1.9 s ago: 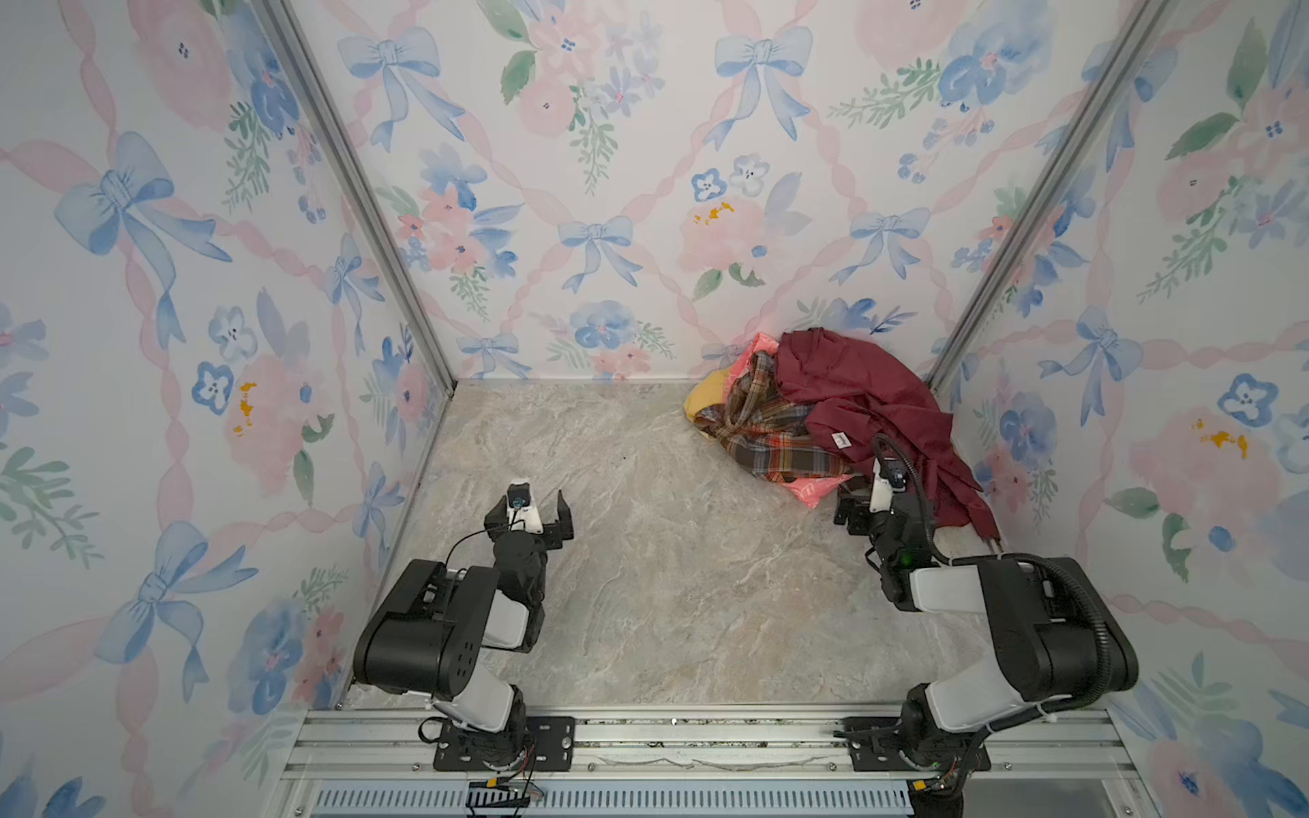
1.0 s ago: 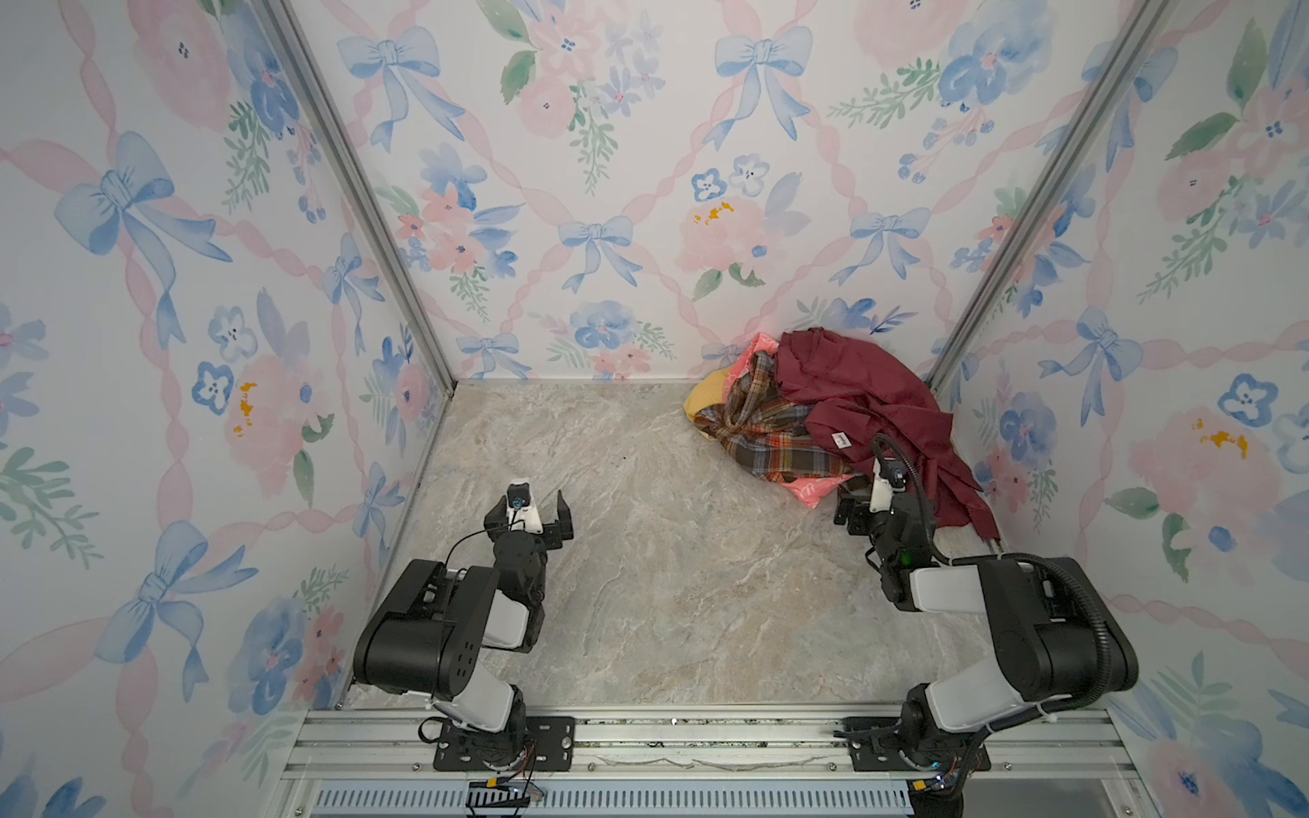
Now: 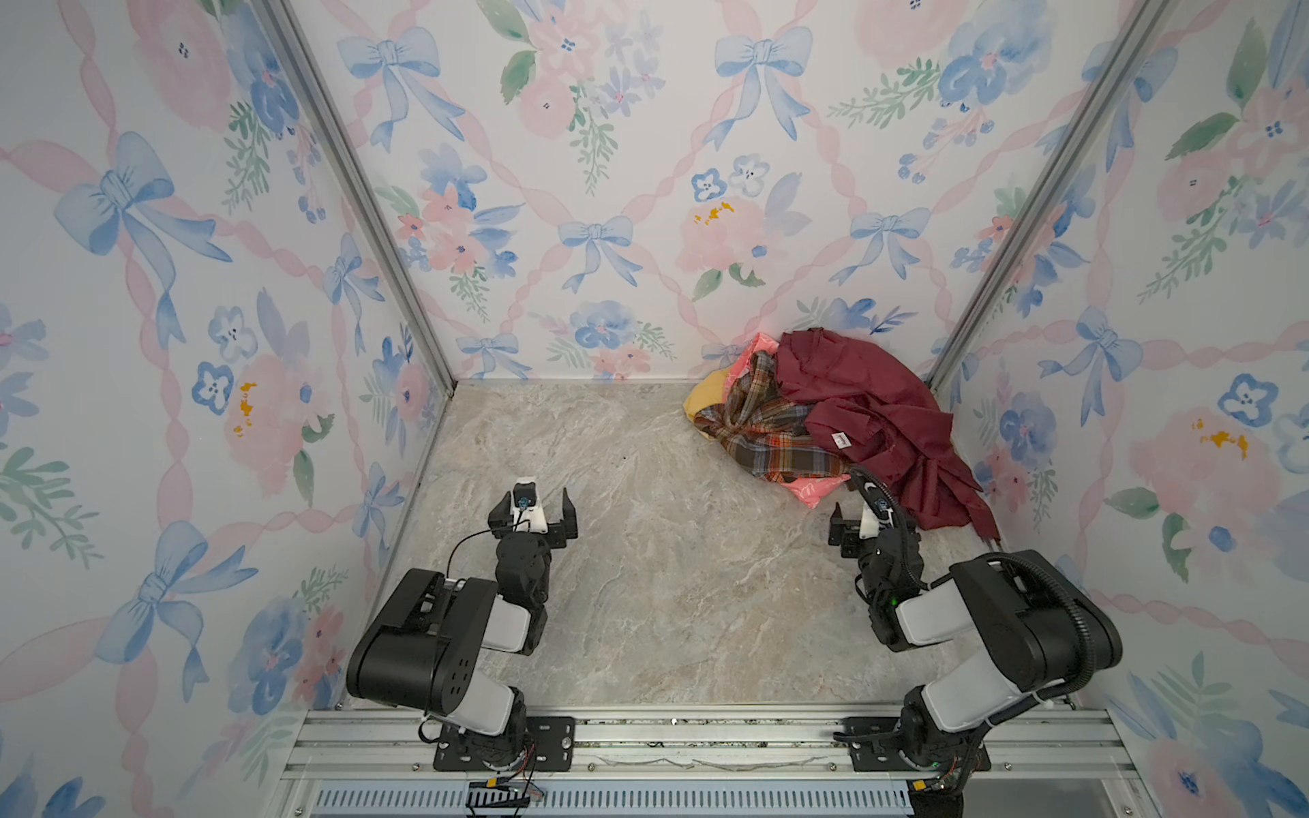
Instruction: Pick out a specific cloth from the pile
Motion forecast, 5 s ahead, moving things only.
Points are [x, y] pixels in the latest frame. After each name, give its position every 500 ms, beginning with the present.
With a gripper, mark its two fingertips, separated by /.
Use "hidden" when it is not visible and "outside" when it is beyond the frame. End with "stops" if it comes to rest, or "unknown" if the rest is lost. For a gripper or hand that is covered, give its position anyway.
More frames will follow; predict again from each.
plaid cloth: [769, 427] [769, 427] [769, 427] [769, 427] [769, 427] [769, 427] [769, 427] [769, 427] [768, 425] [767, 400] [778, 374]
robot's left gripper: [513, 494]/[566, 492] [514, 478]/[569, 471] [551, 457]/[605, 454] [593, 446]/[640, 445] [607, 444]/[653, 444] [630, 450]/[675, 454] [637, 452]/[680, 457] stops
robot's right gripper: [837, 505]/[889, 505] [840, 505]/[893, 506] [828, 497]/[886, 497] [828, 474]/[888, 486] [814, 492]/[870, 512] [807, 499]/[852, 525] [795, 486]/[825, 512] [795, 488]/[815, 506] [799, 481]/[811, 493] [811, 454]/[812, 455] [849, 367]/[851, 368]

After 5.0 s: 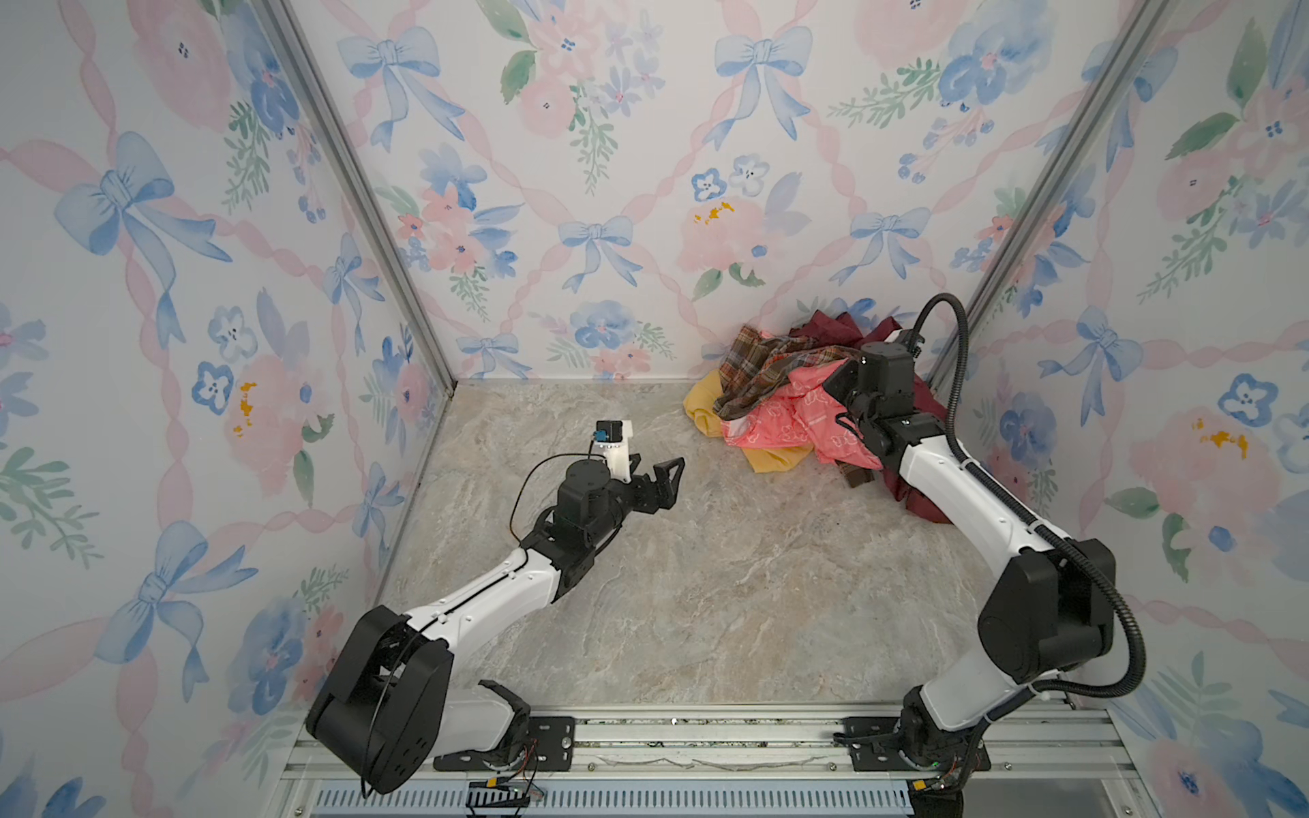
pink patterned cloth: [806, 415] [820, 393] [832, 377] [841, 389] [850, 397] [849, 409] [842, 418] [839, 404] [822, 370] [675, 352] [570, 396]
maroon cloth: [898, 411] [931, 446] [934, 444] [932, 448] [928, 449] [925, 447] [915, 438] [914, 437] [908, 429] [899, 421] [898, 423]
plaid cloth: [777, 374] [789, 364] [795, 362] [782, 384] [773, 398] [770, 402] [769, 404] [772, 410] [780, 416] stops
robot's left gripper: [640, 458]/[682, 463] [644, 463]/[686, 468] [650, 470]/[694, 479] [693, 474]/[739, 491] [805, 400]/[855, 422] [835, 386]/[838, 387] [835, 373]/[838, 374] [850, 341]/[853, 342] [810, 296]/[813, 297] [641, 261]/[644, 261] [522, 329]/[525, 328]
robot's right gripper: [847, 369]/[849, 370] [873, 307]/[875, 308] [889, 269]/[891, 270] [906, 249]/[908, 250] [907, 284]/[908, 285] [890, 340]/[892, 341] [892, 400]/[894, 401] [875, 423]/[898, 438] [863, 451]/[906, 473] [792, 464]/[838, 469] [733, 492]/[777, 482]

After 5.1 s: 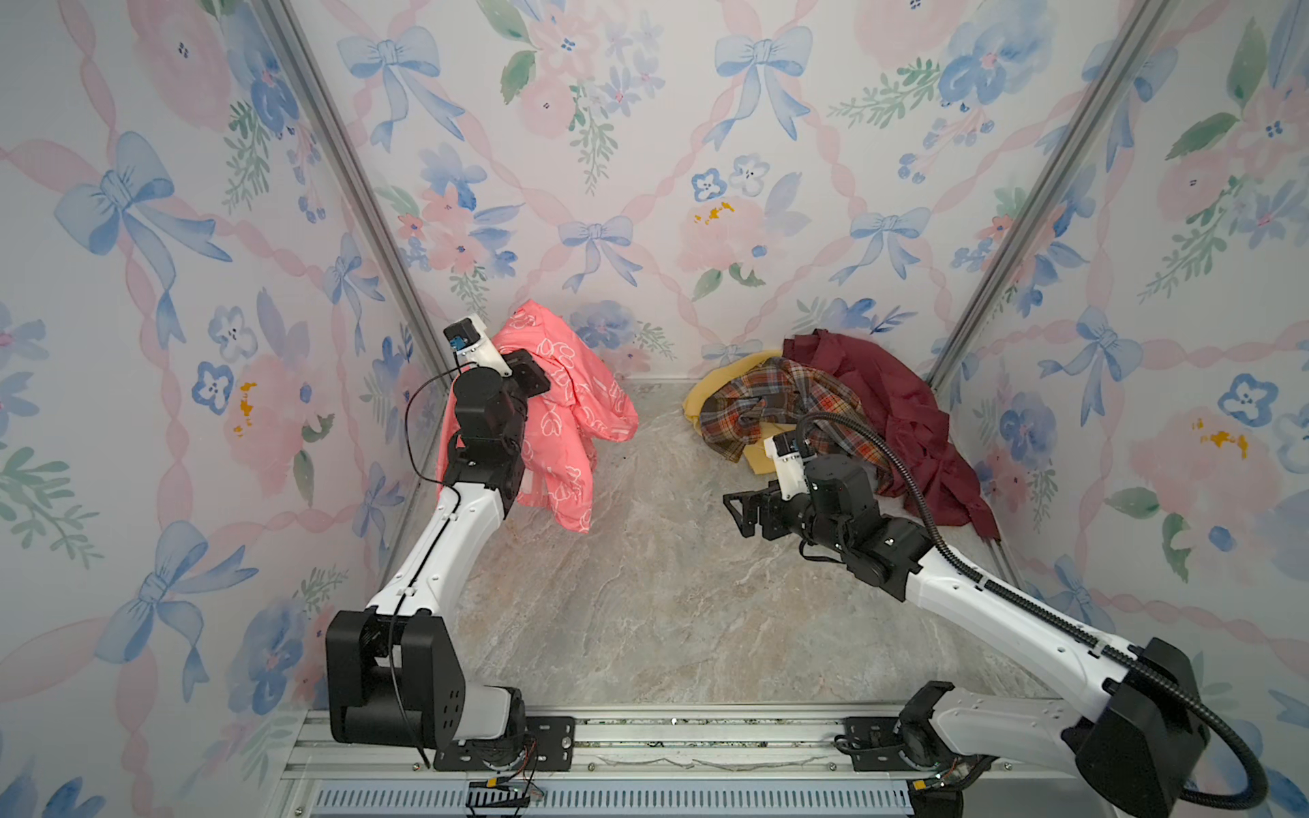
pink patterned cloth: [552, 407] [552, 411] [544, 397] [503, 448] [493, 479] [483, 455] [461, 475] [507, 481] [519, 450] stops
robot's left gripper: [515, 339]/[518, 338] [519, 350]/[521, 349] [499, 323]/[501, 321] [439, 392]/[440, 389] [442, 429]/[444, 427] [434, 400]/[437, 398] [415, 407]/[418, 405] [480, 415]/[482, 413] [488, 390]/[490, 388] [491, 389]/[493, 387] [499, 405]/[501, 404]
robot's right gripper: [724, 499]/[768, 486] [711, 503]/[755, 486] [706, 501]/[751, 486] [693, 503]/[737, 486] [690, 502]/[734, 486] [686, 506]/[731, 489] [671, 522]/[715, 500] [675, 530]/[720, 508] [672, 524]/[715, 506] [660, 507]/[700, 493] [661, 509]/[700, 495]

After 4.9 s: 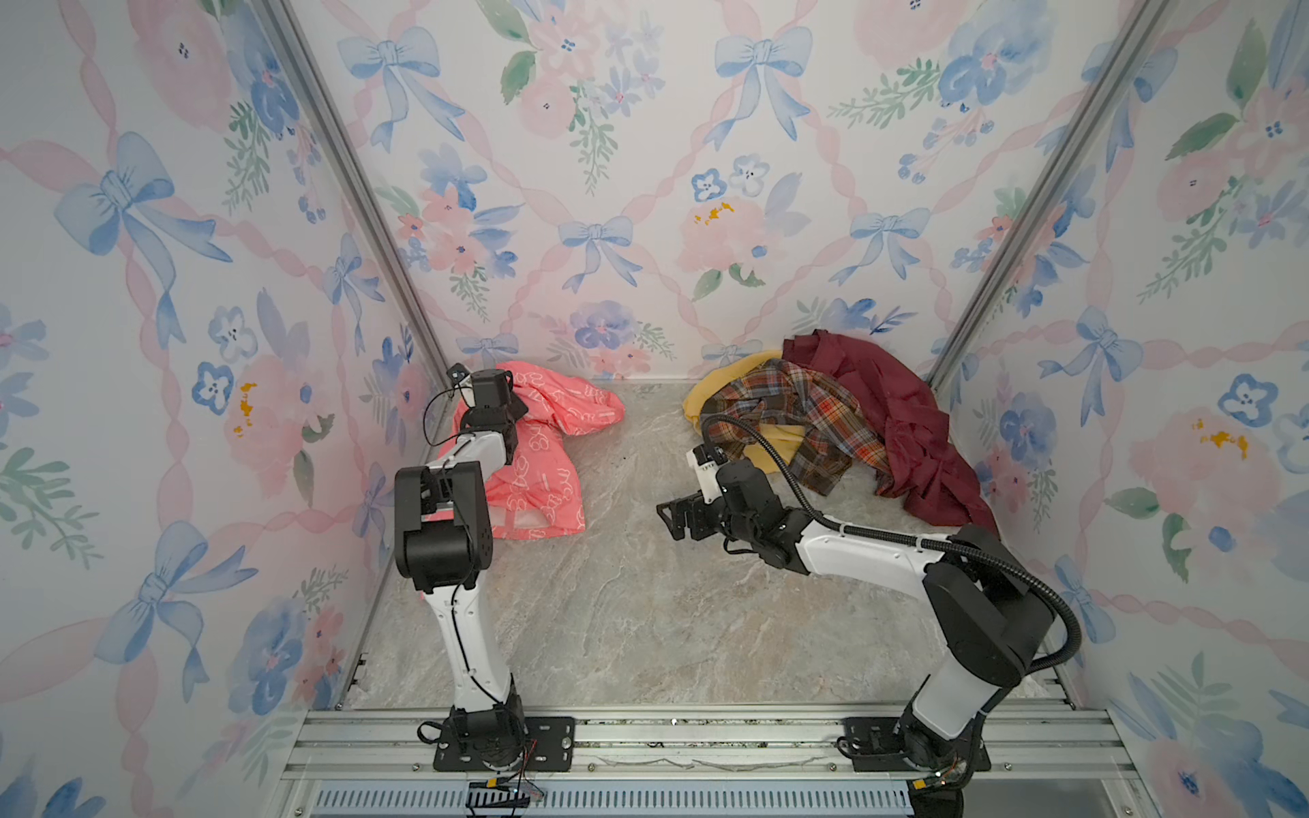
robot's left gripper: [496, 403]/[498, 401] [508, 417]/[510, 416] [490, 425]/[528, 405] [490, 400]/[530, 380] [486, 384]/[533, 365] [490, 415]/[545, 403] [493, 481]/[546, 469] [502, 498]/[555, 489] stops
robot's right gripper: [659, 508]/[698, 493] [669, 511]/[709, 498] [679, 497]/[718, 483] [696, 487]/[739, 473] [720, 486]/[766, 470] [763, 495]/[814, 479] [819, 501]/[877, 491] [862, 507]/[920, 511] [856, 508]/[911, 513] [844, 509]/[897, 512] [847, 481]/[898, 484]

